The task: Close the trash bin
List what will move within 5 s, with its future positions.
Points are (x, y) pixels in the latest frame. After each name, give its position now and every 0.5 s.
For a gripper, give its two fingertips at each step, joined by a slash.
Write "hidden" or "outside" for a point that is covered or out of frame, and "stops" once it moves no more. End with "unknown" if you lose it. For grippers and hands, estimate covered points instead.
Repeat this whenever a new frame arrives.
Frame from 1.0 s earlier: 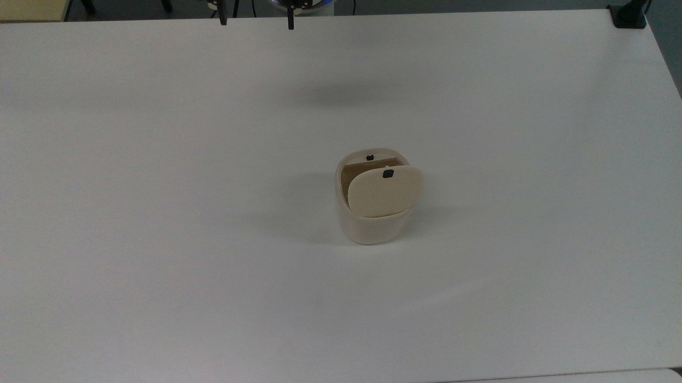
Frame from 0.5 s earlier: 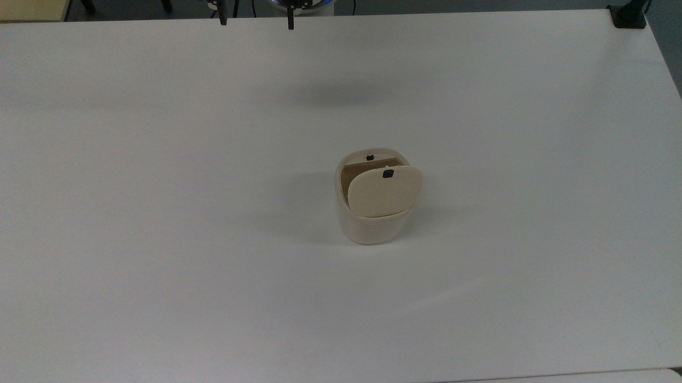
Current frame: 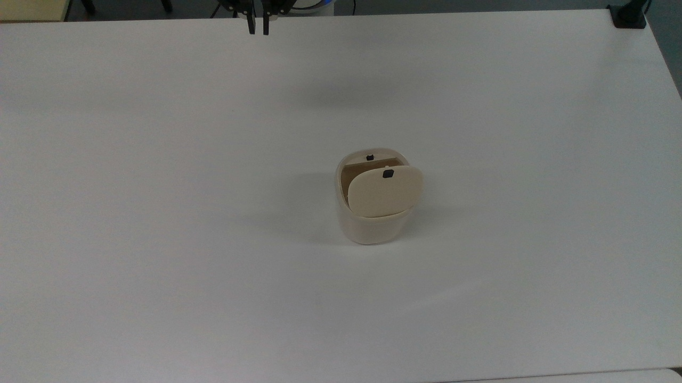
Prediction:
gripper: (255, 34)/(267, 34) (275, 85)/(276, 85) (363, 158)/(364, 158) (383, 184)/(384, 184) (377, 164)/(377, 164) (370, 167)/(371, 167) (370, 169)/(370, 168) (329, 134)/(333, 134) (265, 60)/(275, 61) (236, 41)/(280, 45) (228, 37)/(288, 43)

